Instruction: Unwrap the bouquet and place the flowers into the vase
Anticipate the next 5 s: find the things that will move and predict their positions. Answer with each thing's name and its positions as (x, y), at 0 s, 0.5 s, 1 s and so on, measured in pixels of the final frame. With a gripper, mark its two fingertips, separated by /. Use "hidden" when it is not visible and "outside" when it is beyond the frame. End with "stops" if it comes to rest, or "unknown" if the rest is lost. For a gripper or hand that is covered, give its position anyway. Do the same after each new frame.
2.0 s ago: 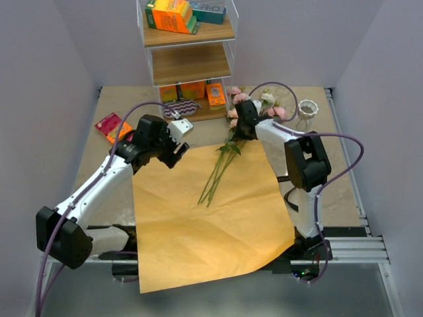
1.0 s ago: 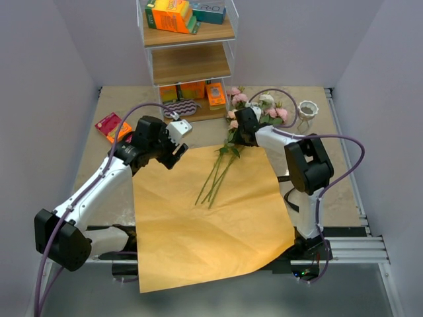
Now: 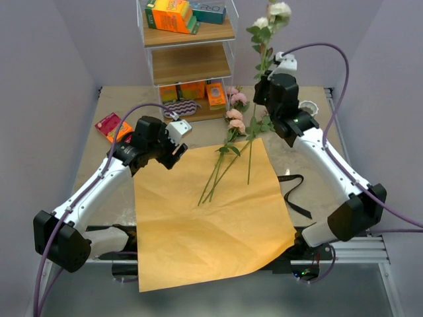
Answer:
white rose stem: (263, 76) (310, 33) (333, 30) (350, 32) (341, 43) (323, 71) (304, 85) (294, 83) stops
robot's right gripper: (258, 85)/(259, 85) (308, 24)/(309, 24) (332, 26)/(333, 26) (353, 29)/(354, 29) (338, 45)/(338, 46) (313, 72)/(330, 80) (300, 106)/(323, 117) (287, 126)/(303, 133) (251, 159)/(261, 162) (236, 154)/(245, 157) (242, 148)/(250, 153)

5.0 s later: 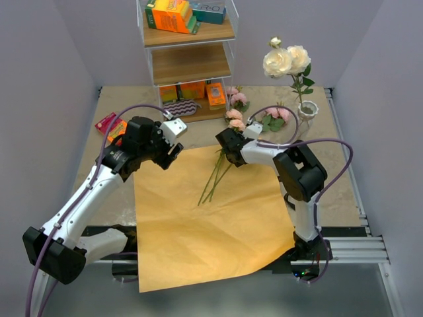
pink rose stem: (251, 141) (251, 139) (255, 130) (243, 142) (237, 101) (310, 58) (368, 51) (355, 37) (345, 28) (337, 34) (344, 49)
robot's left gripper: (164, 143)/(176, 157) (164, 144)/(176, 157) (164, 144)/(176, 157) (164, 144)/(176, 158) (165, 143)/(177, 156) (166, 143)/(178, 156) (169, 140)/(180, 153) (174, 136)/(185, 151) (174, 133)/(184, 147) (174, 132)/(184, 146) (174, 128)/(184, 142)
robot's right gripper: (243, 148)/(250, 152) (245, 147)/(245, 147) (250, 138)/(250, 138) (243, 155)/(243, 155) (233, 126)/(233, 126) (317, 72)/(317, 72) (366, 59)/(366, 59) (353, 31)/(353, 31) (345, 21)/(345, 21) (336, 28)/(336, 28) (342, 53)/(342, 53)

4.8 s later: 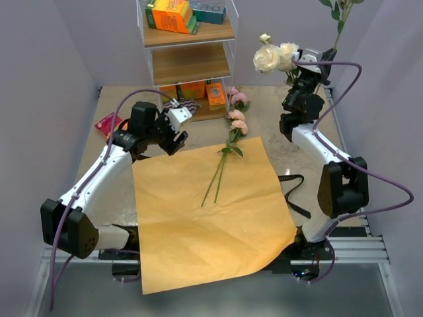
pink rose stem: (336, 41) (360, 66) (356, 73) (362, 77) stops
robot's left gripper: (174, 130)/(184, 144) (173, 126)/(184, 140) (173, 120)/(184, 135) (166, 122)/(182, 141) (164, 128)/(180, 145) (162, 131)/(178, 148) stops
robot's right gripper: (334, 48)/(335, 48) (339, 75)/(346, 78) (341, 81)/(354, 89) (281, 103)/(288, 104) (229, 152)/(233, 152) (208, 172)/(216, 172) (205, 169)/(215, 170) (209, 164)/(221, 166) (214, 156)/(225, 158) (221, 154)/(224, 154) (223, 150)/(224, 150)

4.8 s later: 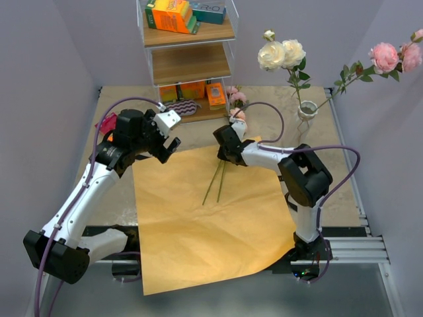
peach rose stem: (231, 145) (237, 153) (242, 162) (247, 165) (247, 146) (247, 127) (267, 100) (332, 56) (335, 54) (338, 53) (337, 57)
robot's left gripper: (159, 130)/(175, 149) (159, 131)/(175, 149) (160, 132)/(176, 150) (160, 132)/(176, 151) (161, 132)/(176, 151) (160, 133)/(176, 151) (159, 129)/(176, 147) (158, 123)/(176, 142) (157, 119)/(176, 138) stops
robot's right gripper: (223, 154)/(224, 154) (226, 125)/(227, 125) (246, 157)/(247, 157) (242, 175)/(249, 174) (242, 164)/(252, 164) (245, 159)/(245, 159) (256, 113)/(256, 112) (327, 57)/(328, 57) (355, 42)/(355, 42) (348, 44)/(349, 44) (331, 60)/(334, 61)

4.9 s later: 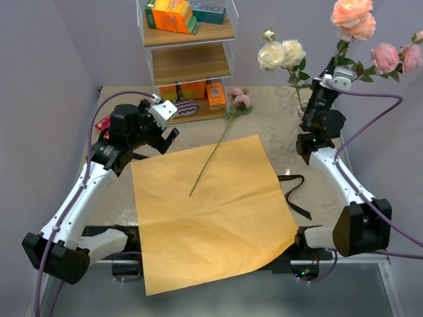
peach rose stem: (340, 52) (330, 71) (321, 87) stops
pink rose stem: (226, 129) (226, 129) (226, 129) (226, 129) (226, 129) (226, 129) (226, 129) (226, 129) (228, 129) (233, 124) (271, 96)
robot's right gripper: (335, 57)/(335, 57) (312, 62)/(341, 71) (302, 60)/(334, 68) (213, 90)/(244, 86) (198, 135)/(221, 134) (213, 136)/(231, 140) (216, 139)/(226, 142) (223, 138)/(223, 138) (232, 131)/(232, 131) (224, 139)/(225, 139) (240, 104)/(241, 103)

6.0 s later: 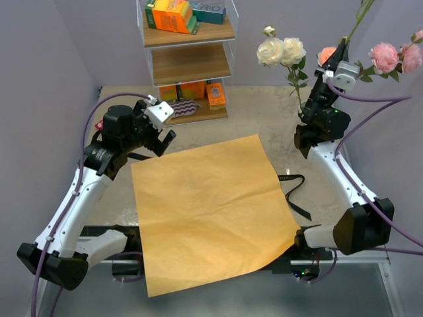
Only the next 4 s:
pink rose stem: (346, 41) (337, 38) (341, 38) (343, 39) (339, 44) (320, 51) (300, 58) (295, 61) (295, 62)
robot's right gripper: (346, 38)/(347, 39) (336, 37)/(336, 37) (341, 35)/(342, 36) (343, 35)/(343, 35) (348, 39)/(349, 39) (337, 43)/(337, 43) (309, 67)/(328, 70) (303, 80)/(337, 87) (271, 125)/(298, 122)

